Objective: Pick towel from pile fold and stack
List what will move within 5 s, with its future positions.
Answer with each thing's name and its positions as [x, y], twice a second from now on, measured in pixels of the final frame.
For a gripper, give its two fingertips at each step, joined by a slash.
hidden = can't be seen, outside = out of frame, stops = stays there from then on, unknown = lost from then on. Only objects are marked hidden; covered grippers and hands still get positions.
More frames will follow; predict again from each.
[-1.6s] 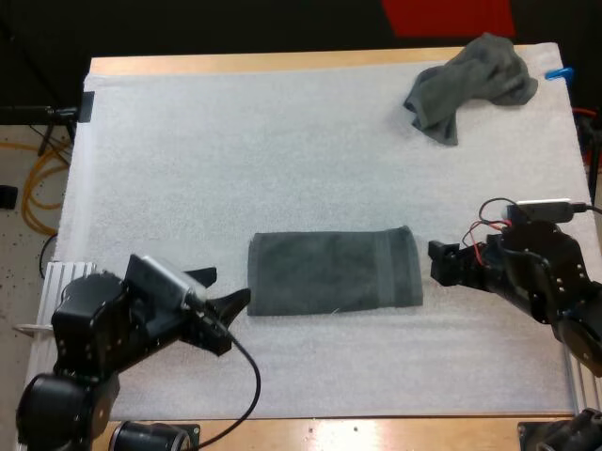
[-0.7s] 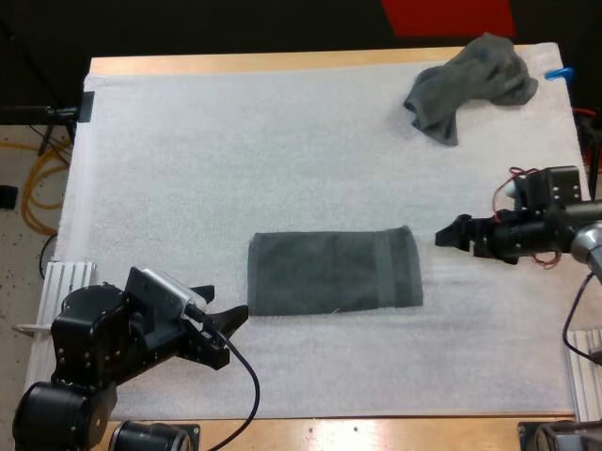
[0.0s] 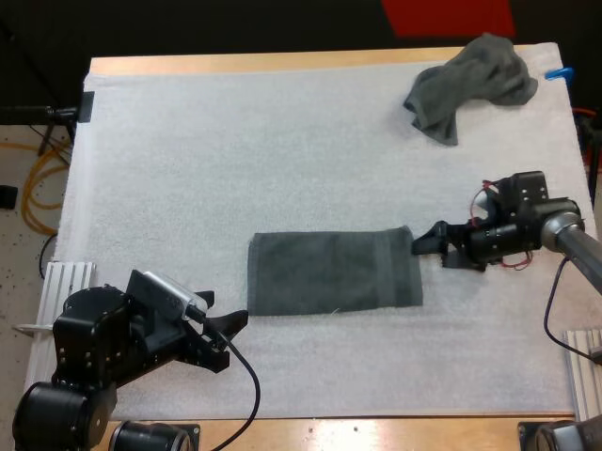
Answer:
folded dark gray towel: [335, 272] [334, 272] [334, 272] [333, 272] [342, 274] [377, 273] [399, 270] [380, 270] [370, 271] stops
robot's right gripper: [419, 254]/[447, 255] [385, 263]/[414, 262] [381, 265]/[411, 263] [379, 267]/[403, 267] [399, 274]/[400, 274] [462, 269]/[462, 269] [455, 255]/[455, 255] [412, 243]/[412, 243] [370, 262]/[371, 262] [342, 259]/[365, 256] [326, 271]/[355, 263]

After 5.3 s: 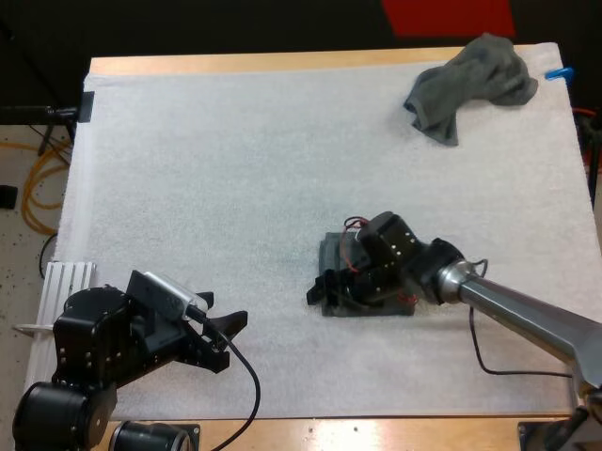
folded dark gray towel: [367, 273] [367, 273] [367, 273] [367, 273] [367, 273] [371, 272] [356, 271] [270, 265] [218, 267] [167, 268] [153, 269]
robot's left gripper: [215, 301]/[245, 314] [215, 301]/[245, 314] [217, 293]/[256, 302] [285, 260]/[320, 261] [330, 286]/[365, 276] [357, 297]/[392, 287] [369, 291]/[371, 291] [240, 272]/[242, 272] [148, 271]/[151, 271] [129, 277]/[142, 274] [103, 241]/[130, 235]
robot's right gripper: [316, 298]/[346, 289] [314, 287]/[344, 275] [377, 281]/[414, 253] [430, 300]/[472, 271] [441, 318]/[483, 289] [442, 318]/[484, 288] [442, 318]/[484, 288] [442, 318]/[484, 288] [435, 315]/[475, 284] [431, 310]/[470, 278] [429, 312]/[468, 280]

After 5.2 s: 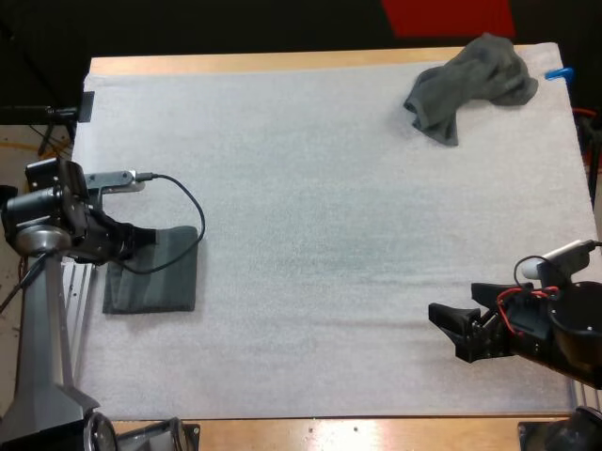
robot's left gripper: [112, 240]/[137, 234] [130, 218]/[156, 214] [140, 200]/[170, 202] [116, 208]/[150, 212] [94, 262]/[131, 266] [62, 347]/[101, 347] [70, 394]/[106, 392] [100, 332]/[134, 333] [119, 325]/[151, 326] [112, 326]/[144, 325] [99, 330]/[131, 325]
robot's right gripper: [429, 312]/[468, 280] [424, 305]/[463, 274] [451, 238]/[498, 219] [560, 230]/outside [592, 276]/outside [589, 322]/outside [574, 342]/outside [582, 316]/outside [551, 318]/outside [550, 318]/outside [542, 321]/[600, 307]

